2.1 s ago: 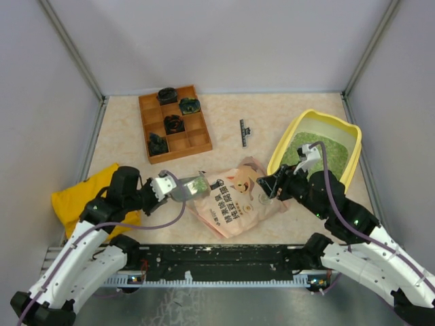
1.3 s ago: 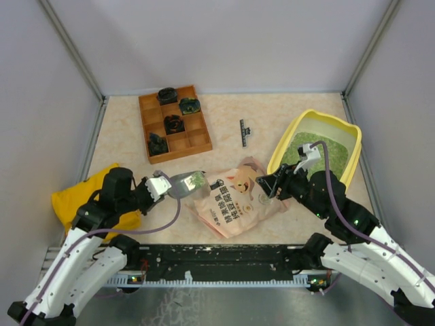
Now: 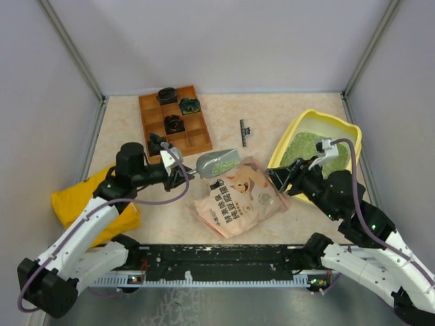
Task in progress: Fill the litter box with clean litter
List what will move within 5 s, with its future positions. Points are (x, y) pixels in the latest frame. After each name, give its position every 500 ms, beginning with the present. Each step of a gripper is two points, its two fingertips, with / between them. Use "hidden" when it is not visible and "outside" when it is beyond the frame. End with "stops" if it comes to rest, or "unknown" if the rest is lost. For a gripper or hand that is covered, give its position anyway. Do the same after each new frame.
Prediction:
metal scoop: (213, 165) (249, 156) (280, 151) (292, 152) (290, 144) (279, 139) (247, 140) (203, 149) (187, 174) (184, 186) (193, 188)
robot's left gripper: (193, 172)/(194, 176) (227, 158)/(228, 162) (260, 145)/(260, 149) (277, 149)/(275, 152) (278, 141)/(275, 143) (271, 144)/(270, 147) (223, 128)/(225, 132) (183, 156)/(185, 159) (163, 183)/(165, 187) (164, 190)/(165, 194) (175, 189)/(177, 192)
robot's right gripper: (267, 169)/(277, 168) (287, 154)/(297, 153) (306, 152)/(314, 151) (312, 152)/(320, 151) (312, 152)/(320, 151) (308, 153)/(316, 152) (287, 163)/(296, 162) (269, 174)/(279, 173) (258, 180)/(268, 179) stops

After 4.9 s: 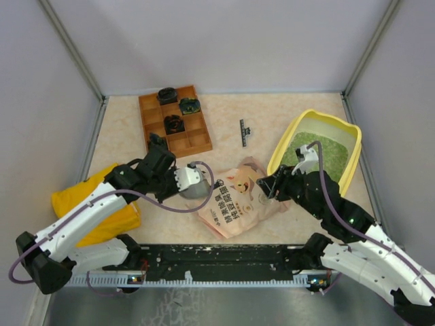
metal scoop: (192, 187) (198, 189) (206, 190) (214, 190) (219, 190) (218, 191) (212, 190) (202, 189) (196, 188) (192, 188) (191, 188)
robot's left gripper: (173, 190)/(175, 194) (181, 190)/(181, 194) (188, 190)/(189, 194) (200, 187)/(201, 191) (209, 191)/(209, 194) (209, 191)/(209, 194) (204, 189)/(204, 192) (195, 189)/(196, 193) (189, 191)/(190, 195) (180, 191)/(181, 195) (176, 193)/(177, 196)

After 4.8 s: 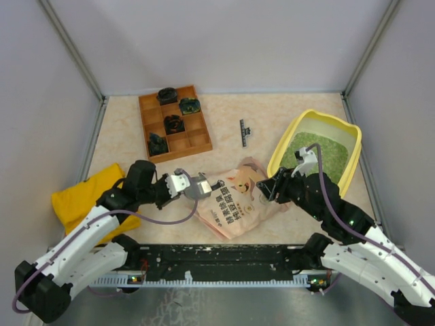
metal scoop: (191, 188) (190, 188) (188, 189) (187, 190) (185, 191) (185, 191) (193, 185) (227, 166) (262, 157) (284, 152) (293, 146)
robot's left gripper: (177, 192)/(179, 196) (173, 192)/(175, 196) (168, 193)/(170, 197) (166, 195)/(167, 199) (164, 198)/(165, 202) (162, 197)/(163, 201) (171, 190)/(172, 194) (202, 165)/(203, 169) (245, 156)/(246, 160) (264, 146)/(263, 150) (279, 143)/(277, 146)
robot's right gripper: (258, 182)/(267, 181) (258, 182)/(267, 181) (255, 181)/(264, 179) (254, 181)/(263, 179) (253, 179)/(262, 178) (253, 180)/(262, 178) (255, 171)/(265, 169) (269, 154)/(278, 152) (286, 149)/(295, 147) (301, 145)/(309, 145) (302, 145)/(309, 145)

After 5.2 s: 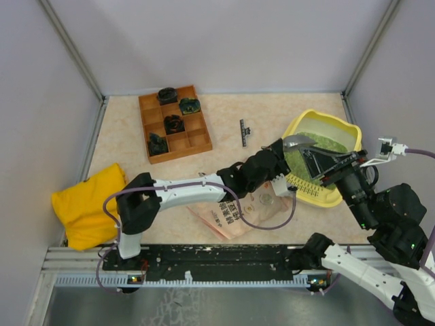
metal scoop: (293, 145) (292, 143) (258, 122) (216, 134) (193, 164) (185, 181) (186, 188) (193, 190) (205, 189) (214, 189) (219, 190)
robot's left gripper: (280, 141)/(278, 142) (277, 140)/(275, 142) (240, 126)/(241, 130) (197, 146)/(200, 149) (175, 175)/(177, 178) (167, 186)/(168, 190) (168, 192)/(169, 196) (176, 190)/(177, 194) (189, 186)/(189, 190) (201, 186)/(202, 190) (210, 188)/(211, 191)
robot's right gripper: (301, 146)/(309, 145) (301, 146)/(309, 145) (290, 151)/(298, 150) (274, 161)/(283, 160) (264, 171)/(274, 169) (259, 171)/(269, 169) (258, 171)/(269, 169) (259, 172)/(269, 169) (261, 172)/(271, 170) stops

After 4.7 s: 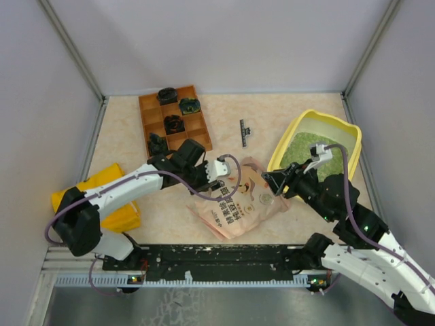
metal scoop: (217, 190) (220, 190) (218, 191) (215, 190) (208, 189) (197, 187) (193, 186) (190, 187) (188, 188) stops
robot's left gripper: (207, 186)/(208, 190) (211, 189)/(212, 193) (211, 189)/(212, 193) (208, 189)/(209, 192) (200, 186)/(201, 190) (187, 187)/(189, 191) (178, 189)/(179, 192) (170, 191)/(172, 195) (168, 192)/(169, 196) stops
robot's right gripper: (263, 172)/(273, 170) (264, 173)/(275, 171) (265, 173)/(275, 170) (265, 173)/(275, 170) (265, 173)/(275, 170) (264, 174)/(274, 172) (261, 175)/(271, 173) (259, 176)/(268, 174) (257, 177)/(266, 175) stops

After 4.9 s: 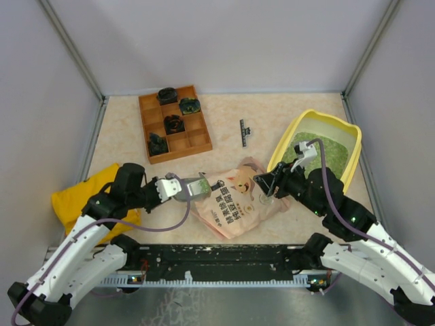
metal scoop: (187, 190) (186, 192) (186, 192) (185, 192) (196, 185) (211, 174) (235, 163) (269, 156) (288, 153) (290, 155) (287, 151)
robot's left gripper: (166, 194)/(168, 198) (165, 196)/(167, 200) (165, 197)/(166, 201) (164, 197)/(165, 201) (170, 188)/(172, 192) (189, 183)/(190, 187) (216, 164)/(217, 168) (250, 152)/(249, 156) (273, 146)/(272, 150) (278, 150)/(275, 152) (275, 148)/(273, 151)
robot's right gripper: (255, 176)/(264, 174) (255, 176)/(265, 174) (255, 176)/(265, 174) (253, 176)/(263, 174) (255, 174)/(264, 171) (272, 161)/(281, 158) (279, 157)/(288, 156) (296, 154)/(305, 153) (300, 154)/(308, 153) stops

